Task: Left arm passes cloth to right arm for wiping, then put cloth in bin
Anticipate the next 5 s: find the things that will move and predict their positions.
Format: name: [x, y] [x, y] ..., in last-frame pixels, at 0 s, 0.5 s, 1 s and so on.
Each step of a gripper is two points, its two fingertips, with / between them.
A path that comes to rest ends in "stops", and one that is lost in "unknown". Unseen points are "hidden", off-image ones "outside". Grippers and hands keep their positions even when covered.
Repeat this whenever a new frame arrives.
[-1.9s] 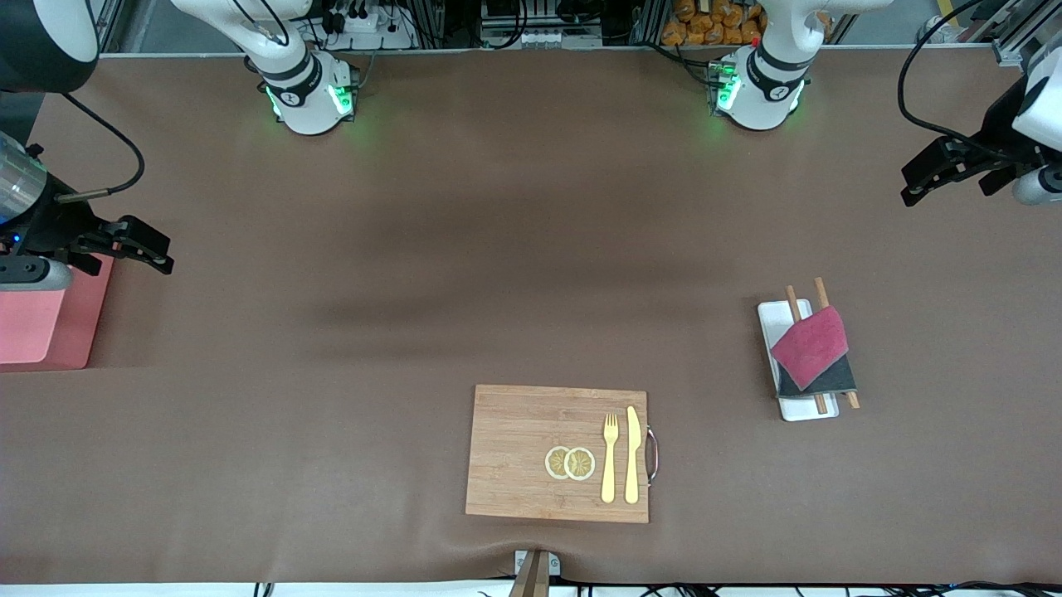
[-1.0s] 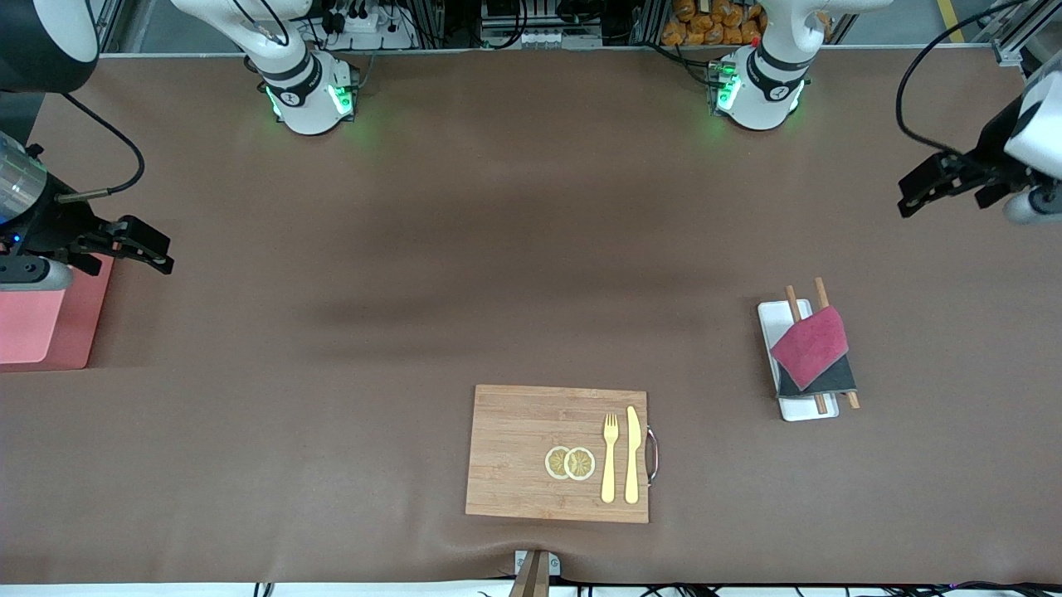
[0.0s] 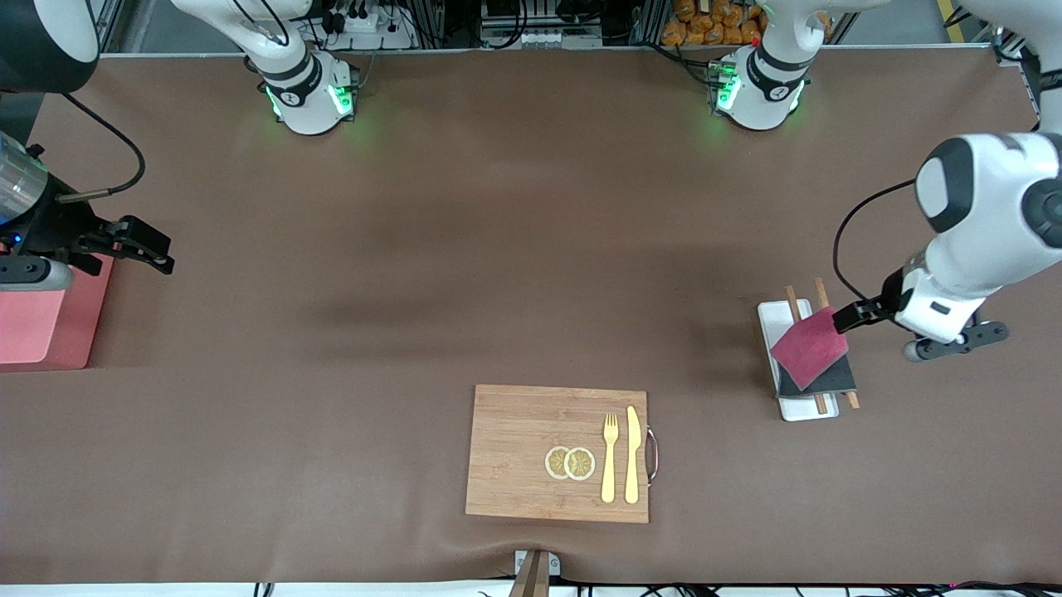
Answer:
pink and grey cloth: [813, 352] [813, 352] [813, 352] [813, 352] [813, 352] [813, 352] [807, 350] [801, 349] [729, 332] [605, 303] [470, 303]
robot's left gripper: [839, 330]/[888, 316] [825, 335]/[863, 324] [821, 340]/[851, 332] [825, 340]/[847, 334] [828, 339]/[843, 335] [836, 340]/[838, 339] [836, 341]/[837, 341] [828, 339]/[829, 339] [751, 316]/[752, 316] [633, 285]/[634, 285] [492, 269]/[493, 269]
robot's right gripper: [102, 269]/[168, 268] [103, 268]/[169, 266] [95, 265]/[161, 265] [93, 264]/[158, 264] [93, 262]/[159, 262] [96, 259]/[161, 260] [113, 250]/[175, 258] [114, 250]/[176, 258] [134, 242]/[190, 255] [232, 216]/[265, 254] [330, 221]/[349, 273]

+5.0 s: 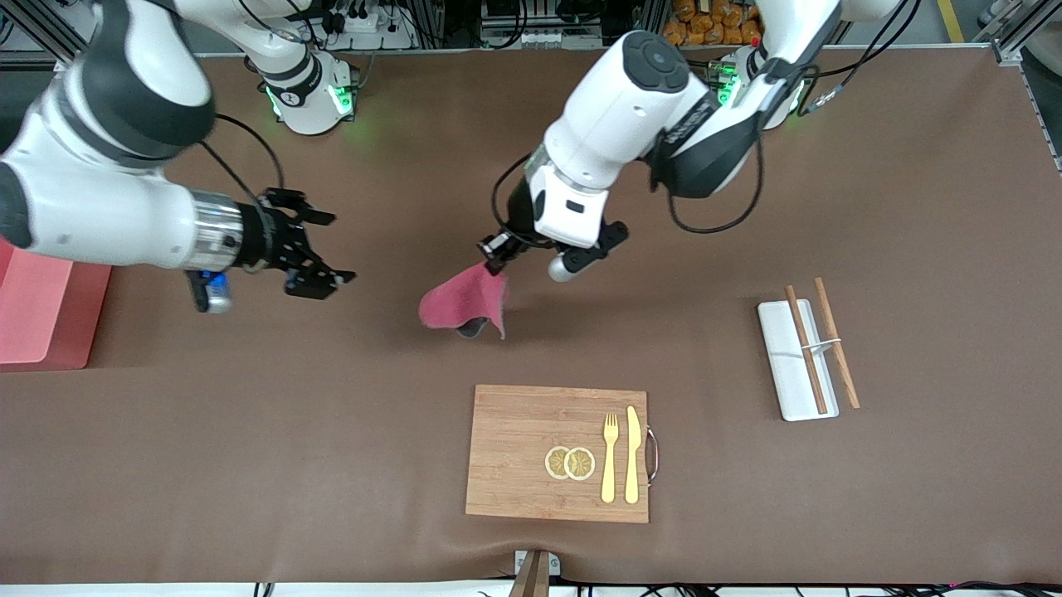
pink and grey cloth: [466, 303] [438, 294] [444, 285] [447, 281] [432, 291] [409, 333] [370, 349] [233, 353] [145, 362] [221, 363] [306, 349]
robot's left gripper: [490, 269]/[491, 269] [432, 261]/[432, 260] [424, 258]/[425, 257] [423, 264]/[428, 260] [485, 300]/[510, 266] [648, 283]/[694, 252] [801, 269]/[855, 245] [871, 250]/[932, 233] [909, 241]/[977, 232] [937, 223]/[1008, 213] [932, 216]/[1005, 206]
robot's right gripper: [333, 221]/[351, 274] [387, 241]/[399, 296] [435, 255]/[445, 301] [458, 280]/[459, 284] [440, 293]/[440, 295] [410, 339]/[411, 340] [359, 355]/[360, 355] [225, 362]/[227, 362] [130, 364]/[131, 363] [229, 364]/[231, 364] [336, 346]/[337, 346]

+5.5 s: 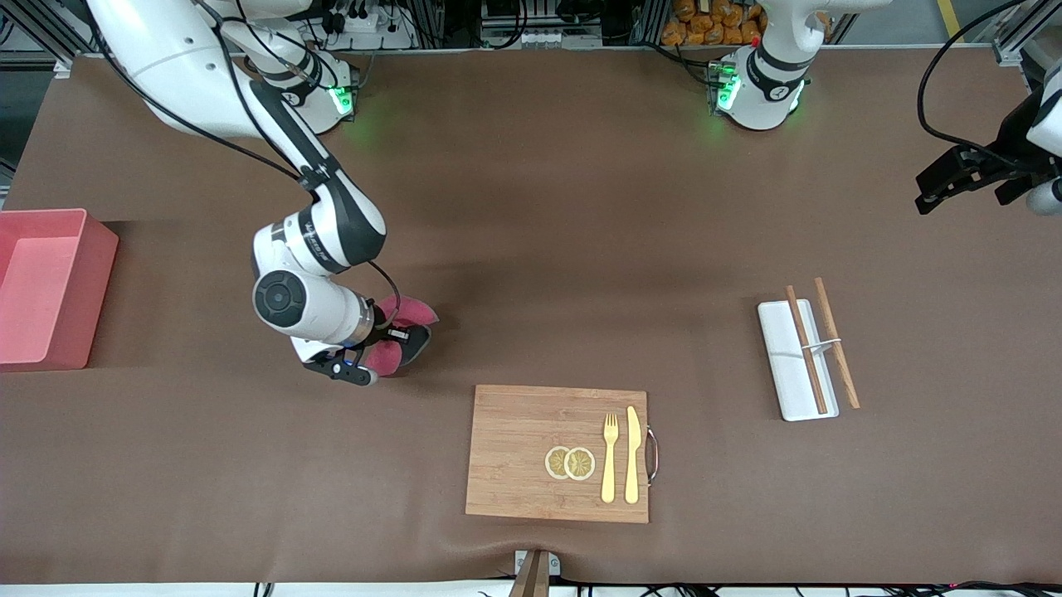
pink and grey cloth: [398, 335] [303, 353] [169, 340] [24, 300] [9, 303] [28, 308] [38, 310] stops
robot's right gripper: [393, 334]/[395, 335] [314, 352]/[316, 352] [167, 343]/[168, 342] [7, 300]/[10, 299] outside [7, 308]/[15, 305] outside/[27, 297] outside/[17, 286] [24, 276]/[79, 270] [92, 265]/[153, 266] [108, 253]/[170, 258]

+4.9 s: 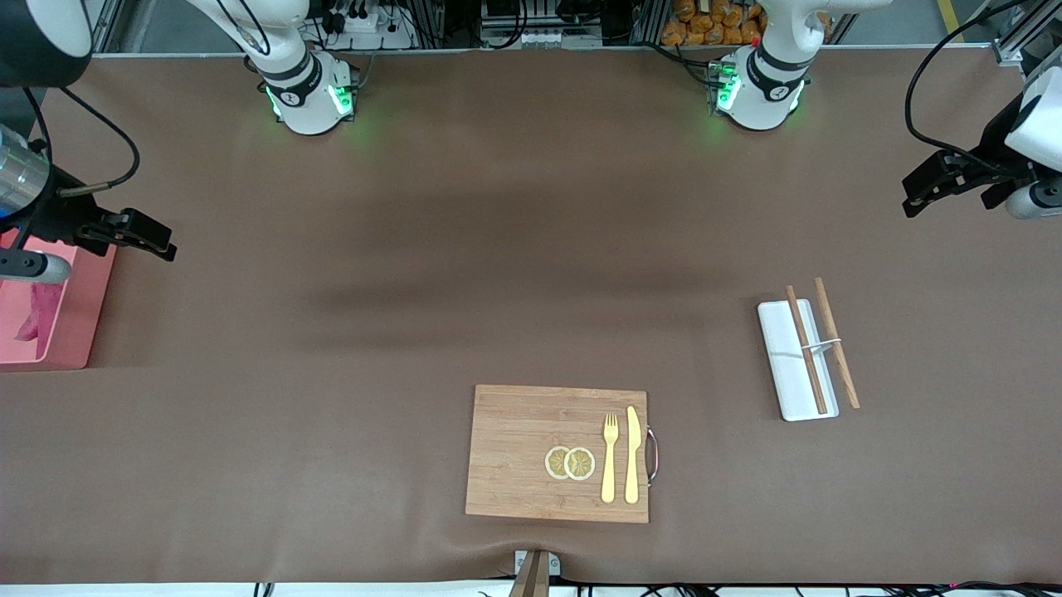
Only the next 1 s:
robot's right gripper: [109, 250]/[171, 255] [92, 255]/[156, 261] [89, 262]/[153, 265]

